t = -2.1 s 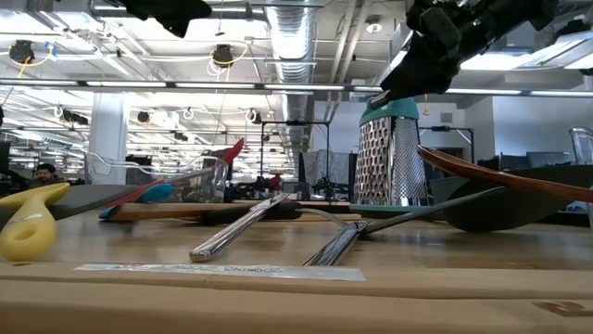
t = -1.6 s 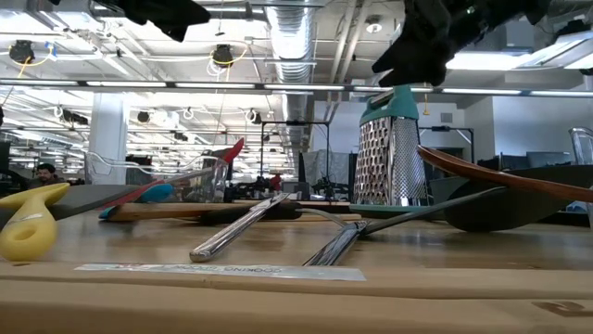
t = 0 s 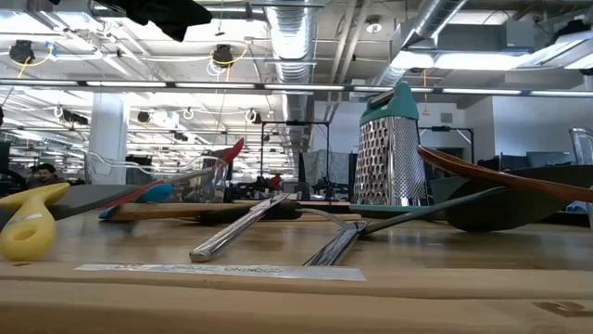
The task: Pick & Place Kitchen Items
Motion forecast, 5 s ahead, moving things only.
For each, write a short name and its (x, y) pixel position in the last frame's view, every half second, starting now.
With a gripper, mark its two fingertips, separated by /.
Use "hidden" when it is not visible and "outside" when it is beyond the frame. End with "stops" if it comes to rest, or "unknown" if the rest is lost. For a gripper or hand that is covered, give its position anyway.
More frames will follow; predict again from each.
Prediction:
dark brown wooden spoon: (524, 182) (524, 182) (524, 182) (524, 182) (524, 182) (524, 182) (520, 182) (505, 166) (505, 65) (469, 27) (407, 43)
robot's left gripper: (210, 15)/(210, 15) (210, 15)/(210, 14) (201, 49)/(200, 49) (203, 47)/(203, 47) (203, 47)/(203, 47) (203, 46)/(203, 46) (203, 47)/(203, 46) (203, 46)/(203, 46) (205, 43)/(204, 43) (214, 17)/(214, 17) (221, 21)/(221, 20)
robot's right gripper: outside (481, 9)/(501, 33) (539, 47)/(556, 64) (572, 137)/(586, 139) (585, 207)/outside (591, 227)/outside outside (591, 211)/(591, 211) (495, 51)/(496, 53) outside/(414, 0) (394, 43)/(395, 45)

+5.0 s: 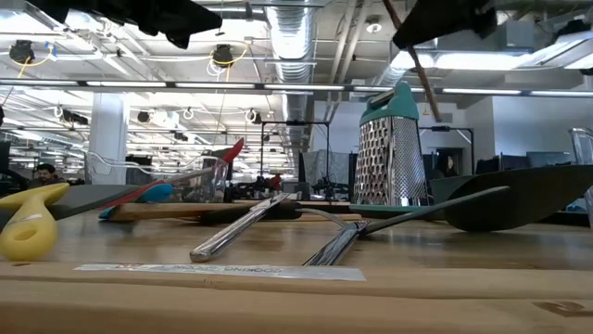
dark brown wooden spoon: (407, 43) (379, 45) (355, 44) (344, 33) (344, 32) (344, 32) (345, 32) (345, 32) (345, 32) (310, 45) (242, 78)
robot's left gripper: (221, 21)/(221, 20) (251, 18)/(250, 17) (265, 30)/(265, 24) (302, 43)/(306, 29) (335, 47)/(341, 32) (349, 51)/(356, 37) (351, 47)/(353, 43) (352, 45)/(352, 45) (352, 46)/(352, 46) (302, 71)/(302, 71) (232, 95)/(232, 95)
robot's right gripper: (394, 43)/(395, 45) (354, 42)/(355, 43) (345, 44)/(346, 45) (335, 28)/(336, 30) (336, 25)/(336, 27) (336, 25)/(336, 27) (336, 26)/(336, 28) (336, 26)/(336, 28) (347, 10)/(351, 29) outside/(393, 16) (384, 25)/(384, 36)

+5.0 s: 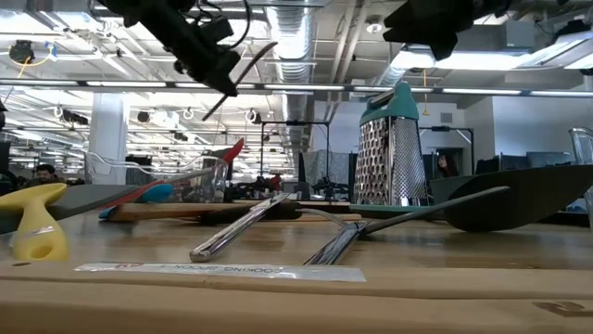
dark brown wooden spoon: (242, 78) (189, 120) (173, 138) (169, 148) (184, 187) (188, 197) stops
robot's left gripper: (232, 95)/(232, 95) (179, 138)/(179, 138) (162, 156)/(163, 156) (153, 169)/(153, 170) (150, 168)/(157, 171) (175, 153)/(182, 154) (196, 143)/(196, 143) (222, 125)/(222, 124) (237, 108)/(238, 108) (237, 98)/(237, 98) (238, 93)/(238, 93)

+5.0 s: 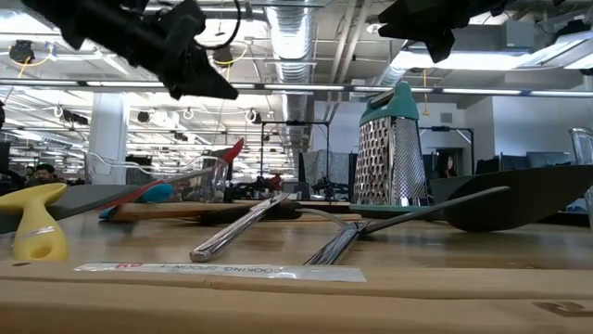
robot's left gripper: (238, 93)/(238, 93) (223, 100)/(223, 100) (236, 108)/(236, 108) (207, 161)/(207, 161) (208, 162)/(210, 162) (210, 173)/(214, 175) (193, 197)/(197, 199) (189, 207)/(193, 209) (194, 224)/(199, 227) (200, 219)/(203, 220) (201, 218)/(201, 218)
robot's right gripper: (378, 20)/(379, 31) (381, 27)/(381, 38) (382, 32)/(382, 42) (384, 48)/(384, 55) (385, 50)/(385, 58) (388, 55)/(388, 63) stops

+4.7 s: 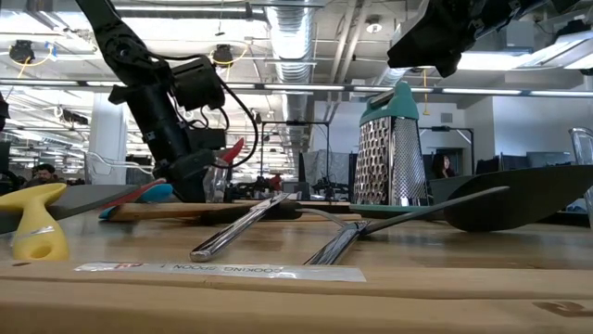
dark brown wooden spoon: (188, 198) (186, 197) (199, 156) (188, 135) (178, 114) (172, 126) (165, 150) (148, 172) (137, 183) (137, 185) hidden
robot's left gripper: (200, 219)/(201, 219) (201, 211)/(201, 212) (220, 152)/(220, 152) (213, 95)/(213, 95) (187, 92)/(188, 92) (185, 122)/(186, 122) (176, 151)/(176, 152) (169, 167)/(169, 168) (151, 185)/(151, 186) (152, 185)/(153, 185) (154, 183)/(158, 186)

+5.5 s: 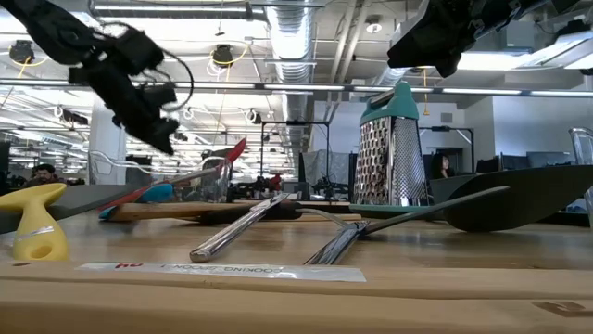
robot's left gripper: (169, 148)/(174, 151) (194, 98)/(197, 97) (205, 75)/(205, 75) (204, 66)/(204, 66) (204, 71)/(204, 71) (206, 81)/(206, 81) (200, 98)/(200, 98) stops
robot's right gripper: (388, 56)/(388, 63) (388, 56)/(388, 63) (386, 57)/(388, 67) (395, 72)/(397, 76) (421, 89)/(422, 89) (377, 109)/(377, 109) (398, 130)/(398, 130) (429, 141)/(441, 143) (453, 175)/(472, 175) (460, 206)/(472, 205) (453, 219)/(469, 221)

